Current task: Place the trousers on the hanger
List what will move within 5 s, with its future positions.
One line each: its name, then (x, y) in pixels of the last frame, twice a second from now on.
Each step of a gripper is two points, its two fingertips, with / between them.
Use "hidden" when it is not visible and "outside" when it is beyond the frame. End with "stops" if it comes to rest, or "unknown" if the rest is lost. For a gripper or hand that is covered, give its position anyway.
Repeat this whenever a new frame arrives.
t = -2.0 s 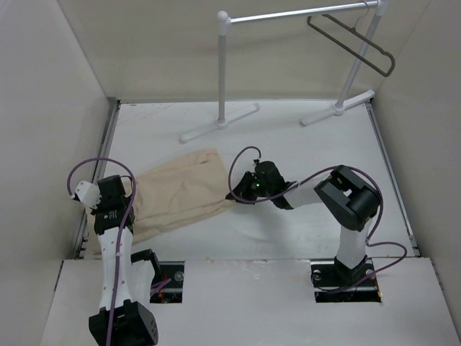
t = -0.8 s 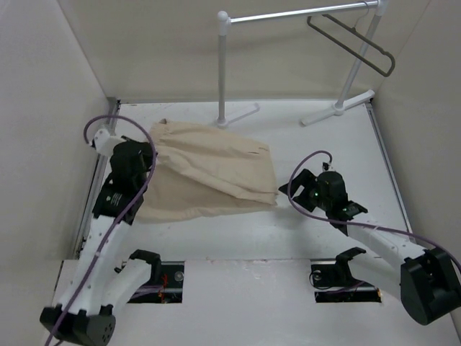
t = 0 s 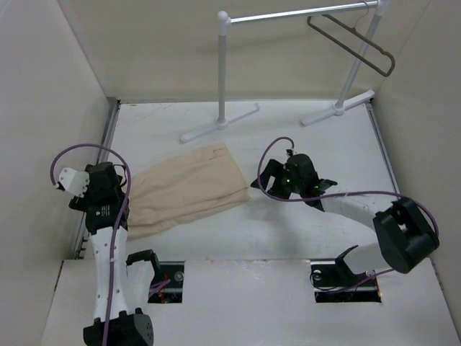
beige trousers: (180, 192) (181, 192) (199, 202) (196, 199) stops
grey trouser hanger: (352, 43) (352, 43) (352, 43) (352, 43) (352, 43) (352, 43) (351, 43) (344, 41) (312, 47) (310, 43) (300, 43)
robot's left gripper: (96, 199)/(106, 179) (145, 199)/(157, 185) (157, 193)/(168, 180) (162, 163)/(171, 154) (207, 180)/(211, 179) (223, 189)/(227, 189) stops
robot's right gripper: (252, 185)/(267, 192) (244, 189)/(245, 189) (260, 221)/(261, 222) (281, 185)/(284, 187) (357, 35)/(363, 38) (379, 51)/(401, 64) (378, 55)/(400, 66) (365, 57)/(384, 64) (346, 57)/(364, 61) (330, 68)/(338, 70) (309, 69)/(310, 69)

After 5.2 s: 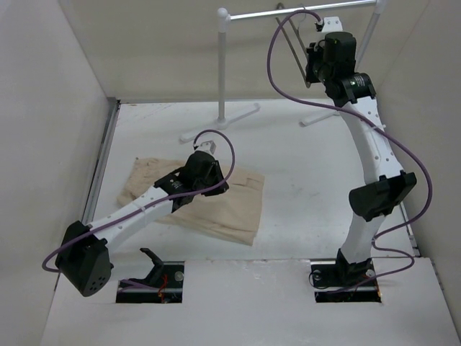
grey trouser hanger: (296, 43) (306, 42) (315, 58) (307, 104) (288, 160) (289, 164) (290, 171) (290, 178) (283, 190) (270, 203) (260, 211)
robot's left gripper: (224, 186)/(228, 186) (224, 186)/(228, 185) (224, 186)/(228, 185) (231, 174)/(235, 173) (278, 165)/(288, 163) (289, 172)/(300, 169) (297, 179)/(306, 176) (296, 189)/(299, 187) (284, 198)/(286, 197) (261, 224)/(263, 223) (257, 223)/(259, 223)
robot's right gripper: (309, 67)/(309, 67) (316, 60)/(316, 60) (324, 80)/(324, 80) (319, 114)/(320, 114) (297, 177)/(297, 177) (302, 182)/(302, 182) (299, 189)/(299, 189) (290, 200)/(296, 199) (303, 200)/(315, 202) (285, 203)/(287, 203) (257, 212)/(263, 213)

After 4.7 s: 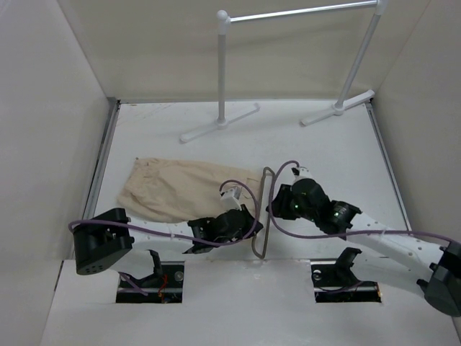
beige trousers: (196, 199) (196, 199) (194, 198) (192, 197) (190, 196) (203, 194) (214, 196) (225, 193) (231, 195) stops
grey trouser hanger: (262, 212) (259, 211) (256, 209) (254, 207) (251, 206) (248, 194) (254, 204) (236, 194) (223, 191) (210, 190) (215, 185)
robot's left gripper: (260, 225)/(262, 224) (256, 224)/(258, 224) (255, 223)/(256, 223) (253, 222)/(255, 221) (250, 219)/(252, 219) (235, 202)/(237, 201) (244, 216)/(246, 216) (225, 205)/(228, 204) (211, 200)/(215, 199) (200, 199)/(203, 198) (215, 192)/(217, 192)
robot's right gripper: (267, 208)/(273, 208) (255, 212)/(262, 214) (252, 210)/(261, 212) (251, 207)/(257, 210) (254, 204)/(254, 204) (273, 191)/(273, 191) (283, 199)/(283, 199) (295, 194)/(295, 194) (300, 202)/(300, 202) (305, 200)/(308, 202) (295, 186)/(296, 187)

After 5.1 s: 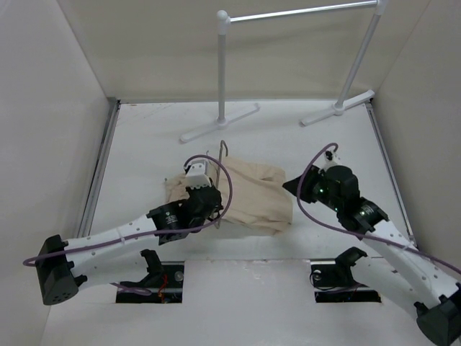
beige trousers: (233, 195) (248, 187) (258, 179) (266, 177) (278, 155) (284, 139) (292, 96) (312, 87) (304, 83) (314, 89) (296, 83)
grey trouser hanger: (220, 184) (237, 165) (258, 152) (270, 149) (273, 138) (283, 119) (296, 66) (316, 46) (316, 44) (321, 45) (317, 45)
robot's left gripper: (217, 192)/(219, 191) (233, 174)/(235, 175) (251, 165)/(253, 165) (260, 163)/(262, 164) (262, 161)/(272, 164) (221, 131)/(251, 133) (182, 140)/(209, 133) (181, 153)/(207, 144) (182, 154)/(207, 144) (184, 156)/(208, 146) (179, 157)/(204, 146)
robot's right gripper: (283, 184)/(285, 185) (247, 167)/(252, 169) (247, 152)/(252, 155) (256, 150)/(262, 154) (257, 145)/(258, 147) (271, 121)/(272, 123) (283, 60)/(284, 62) (304, 37)/(305, 40) (305, 37)/(305, 39) (310, 38)/(311, 42) (311, 39)/(315, 59)

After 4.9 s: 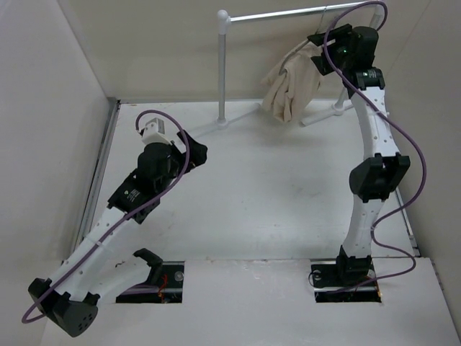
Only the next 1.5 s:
beige trousers: (294, 83) (312, 81) (303, 84) (305, 79)
robot's left gripper: (181, 157)/(205, 147) (171, 162)/(195, 149) (172, 178)/(197, 167) (173, 185)/(199, 174)
robot's right gripper: (310, 38)/(313, 57) (328, 52)/(334, 72) (331, 167)/(331, 168) (329, 184)/(340, 196)

